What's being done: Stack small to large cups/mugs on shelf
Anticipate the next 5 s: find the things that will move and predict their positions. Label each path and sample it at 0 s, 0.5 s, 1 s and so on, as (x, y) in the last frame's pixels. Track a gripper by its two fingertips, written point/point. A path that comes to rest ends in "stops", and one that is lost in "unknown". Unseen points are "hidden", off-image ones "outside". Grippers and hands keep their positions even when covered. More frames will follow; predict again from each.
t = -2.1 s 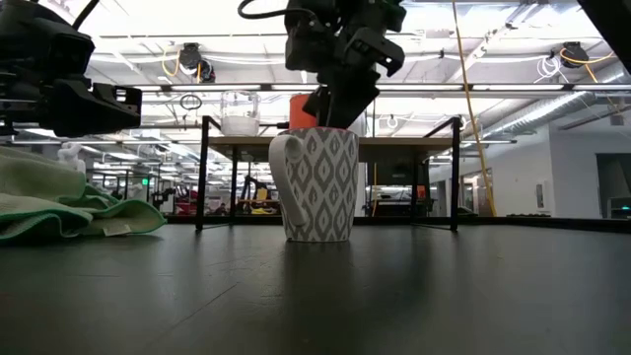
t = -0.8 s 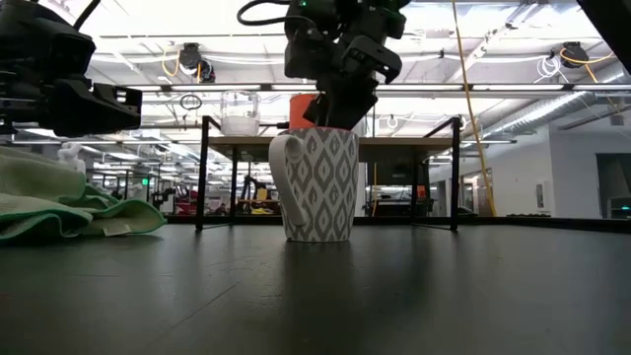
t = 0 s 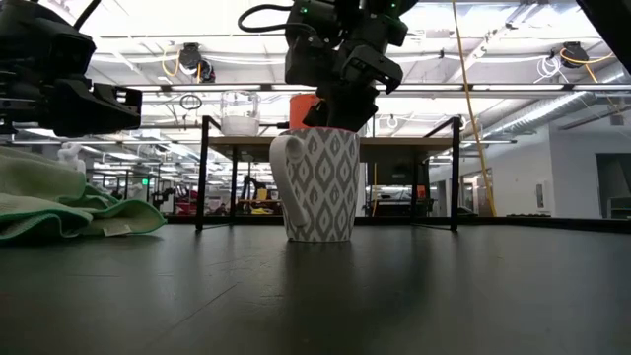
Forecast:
white mug with gray diamond pattern: (318, 183) (333, 182) (338, 182) (342, 171) (350, 158) (351, 128) (358, 90) (389, 89) (415, 94) (425, 103) (420, 118)
right gripper: (321, 151)/(338, 154) (326, 153)/(334, 155) (327, 153)/(334, 155) (333, 142)/(340, 144) (342, 129)/(349, 131) (346, 99)/(353, 101) (358, 60)/(365, 62) (387, 57)/(394, 59) (414, 61)/(421, 63) (423, 70)/(430, 72) (420, 87)/(427, 89)

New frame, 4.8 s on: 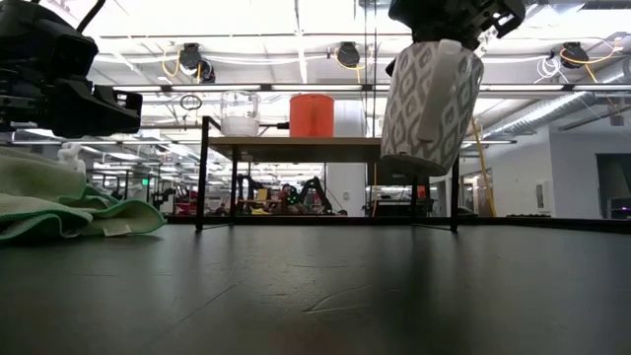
white mug with gray diamond pattern: (431, 107) (406, 128) (389, 122) (384, 103) (384, 83) (385, 62) (390, 76) (396, 89) (400, 102) (396, 112) (391, 113)
right gripper: (428, 75)/(435, 77) (410, 100)/(417, 102) (397, 98)/(404, 100) (394, 82)/(400, 84) (395, 63)/(401, 65) (396, 44)/(402, 46) (397, 58)/(403, 60) (397, 73)/(403, 75) (397, 86)/(402, 88) (392, 96)/(398, 98) (387, 97)/(394, 99)

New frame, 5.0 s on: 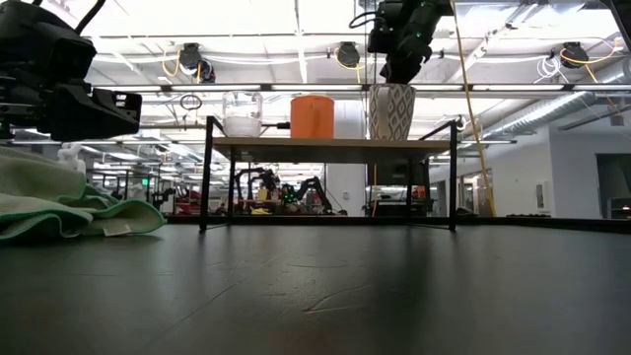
left gripper: (139, 129)/(141, 97) (139, 129)/(141, 97) (139, 129)/(141, 97) (139, 129)/(141, 97) (141, 125)/(142, 96) (145, 114)/(145, 96) (150, 104)/(148, 95) (151, 102)/(149, 95) (150, 103)/(149, 96) (150, 104)/(149, 97) (140, 104)/(143, 85)
right gripper: (387, 97)/(394, 99) (384, 96)/(395, 98) (378, 86)/(385, 87) (373, 61)/(377, 63) (386, 38)/(390, 41) (425, 51)/(430, 53) (465, 63)/(469, 66) (469, 82)/(471, 86) (464, 106)/(466, 111) (463, 110)/(465, 117) (478, 91)/(480, 100)

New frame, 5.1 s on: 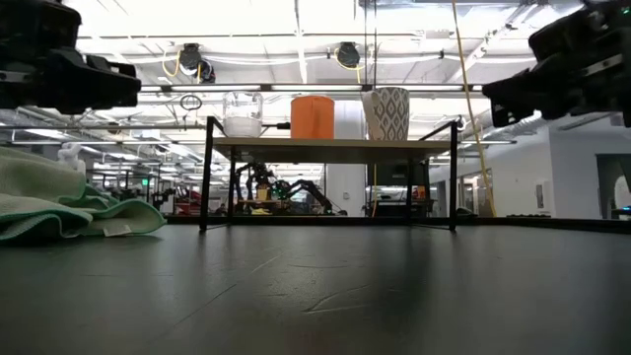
left gripper: (137, 104)/(141, 82) (140, 99)/(138, 92) (159, 108)/(158, 101) (163, 108)/(162, 101) (156, 104)/(155, 97) (148, 99)/(148, 92) stops
right gripper: (482, 87)/(484, 96) (498, 75)/(499, 95) (479, 75)/(480, 85) (477, 62)/(479, 70) (485, 66)/(486, 79) (494, 77)/(494, 94) (496, 85)/(497, 103) (496, 95)/(498, 113) stops

